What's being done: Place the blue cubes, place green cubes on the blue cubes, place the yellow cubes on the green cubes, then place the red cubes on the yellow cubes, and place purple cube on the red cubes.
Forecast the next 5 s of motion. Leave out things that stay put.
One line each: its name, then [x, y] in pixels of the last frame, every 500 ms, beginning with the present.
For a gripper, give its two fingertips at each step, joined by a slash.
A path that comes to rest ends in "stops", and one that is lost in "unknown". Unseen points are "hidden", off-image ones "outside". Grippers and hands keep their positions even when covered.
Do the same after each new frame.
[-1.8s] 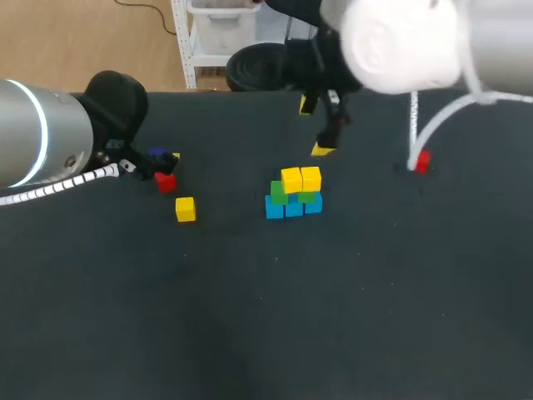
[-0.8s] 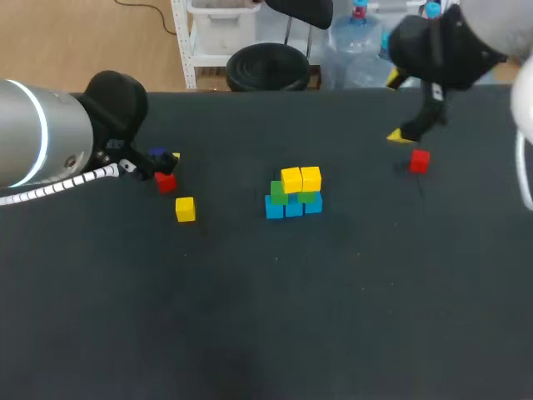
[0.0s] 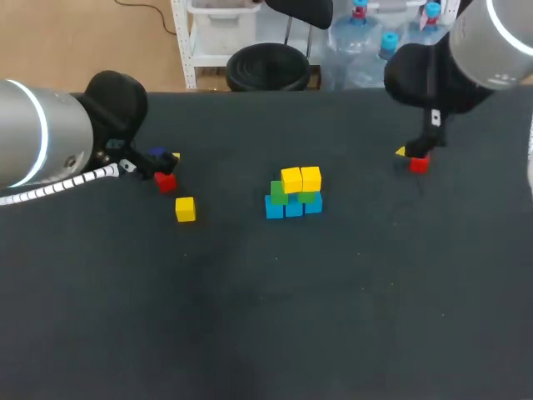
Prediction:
robot's left gripper: [127, 125]/[171, 158] [127, 125]/[171, 158] [127, 125]/[171, 158] [127, 125]/[171, 158] [127, 125]/[171, 158] [127, 125]/[171, 158] [127, 125]/[171, 158] [144, 151]/[175, 192] [159, 169]/[164, 217] [168, 177]/[172, 220] [175, 182]/[175, 222]
robot's right gripper: [404, 150]/[404, 98] [383, 133]/[396, 84] [418, 94]/[447, 56] [433, 95]/[465, 60] [431, 94]/[465, 59] [431, 95]/[466, 60] [430, 95]/[468, 60] stops

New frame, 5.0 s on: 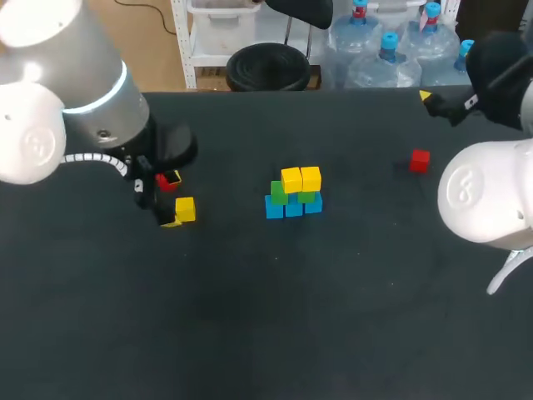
yellow cube: [186, 209] [186, 209] [186, 209] [186, 201] [197, 180] [225, 164] [254, 165] [263, 170] [266, 174] [270, 176] [273, 179]
robot's left gripper: [175, 182]/[175, 222] [181, 182]/[180, 219] [184, 190]/[182, 225] [184, 199]/[184, 211] [191, 166]/[191, 179] [224, 158]/[225, 172] [256, 158]/[256, 172] [265, 161]/[265, 175] [263, 173]/[265, 186] [268, 176]/[269, 188] [273, 174]/[273, 186]

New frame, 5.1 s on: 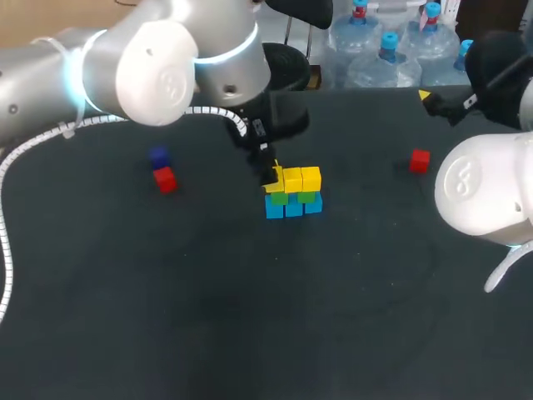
robot's left gripper: [274, 174]/[274, 186] [274, 176]/[274, 188] [273, 177]/[274, 189] [274, 177]/[274, 189] [274, 174]/[274, 192] [275, 163]/[276, 194] [248, 142]/[251, 180] [198, 143]/[207, 180] [168, 155]/[180, 190] [151, 162]/[163, 195] [157, 164]/[168, 196]

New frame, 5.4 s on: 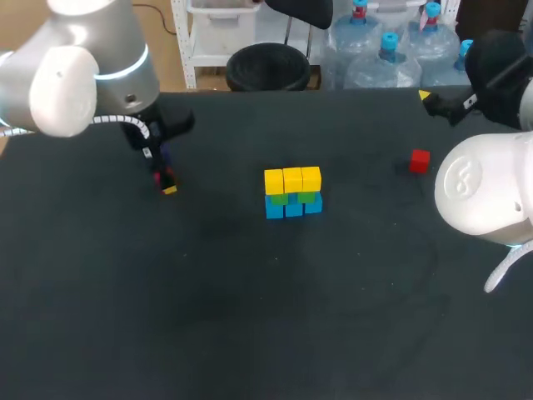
red cube: [165, 180] [181, 165] [207, 148] [242, 150] [267, 155] [277, 161] [280, 164] stops
robot's left gripper: [158, 160]/[170, 190] [165, 164]/[169, 175] [208, 140]/[210, 152] [242, 143]/[243, 156] [268, 146]/[270, 159] [280, 156]/[281, 169] [283, 157]/[284, 170] [283, 159]/[284, 171] [284, 159]/[284, 172] [284, 155]/[286, 174] [293, 122]/[295, 153]

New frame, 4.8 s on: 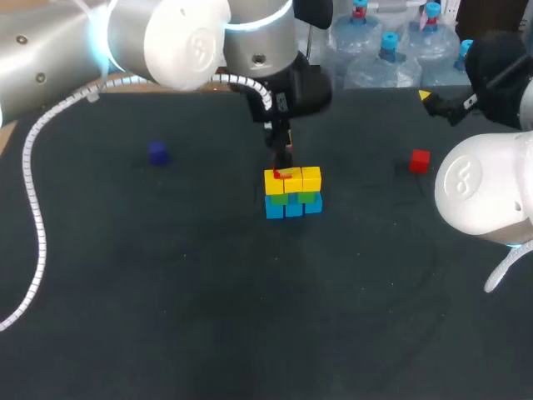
robot's left gripper: [286, 144]/[288, 170] [274, 82]/[280, 121] [201, 37]/[225, 83] [139, 42]/[181, 87] [121, 37]/[169, 80] [137, 45]/[182, 88] stops
robot's right gripper: [426, 95]/[469, 61] [426, 95]/[469, 61] [426, 95]/[469, 61] [426, 95]/[469, 61] [426, 95]/[469, 61] [426, 95]/[469, 61] [428, 119]/[458, 75] [451, 125]/[468, 80] [451, 153]/[455, 108] [439, 168]/[446, 125] [420, 164]/[429, 127]

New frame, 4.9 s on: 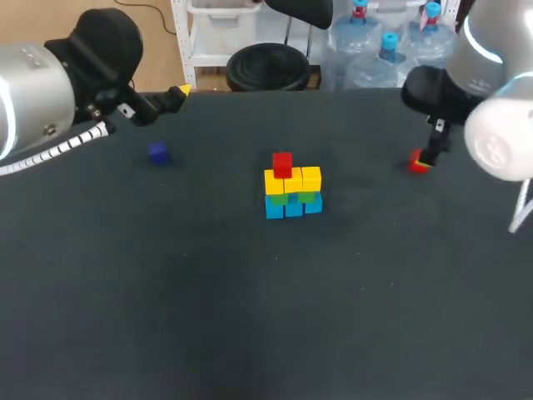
red cube: [420, 162] [420, 162] [420, 162] [420, 161] [418, 150] [410, 137] [390, 140] [387, 142] [376, 143] [349, 148] [324, 155]
robot's right gripper: [424, 163]/[434, 124] [422, 166]/[430, 130] [421, 173]/[429, 138] [420, 172]/[426, 147] [420, 159]/[422, 147] [412, 144]/[414, 131] [391, 148]/[391, 133] [389, 150]/[390, 135] [382, 157]/[380, 141] [353, 152]/[351, 138] [325, 161]/[321, 147]

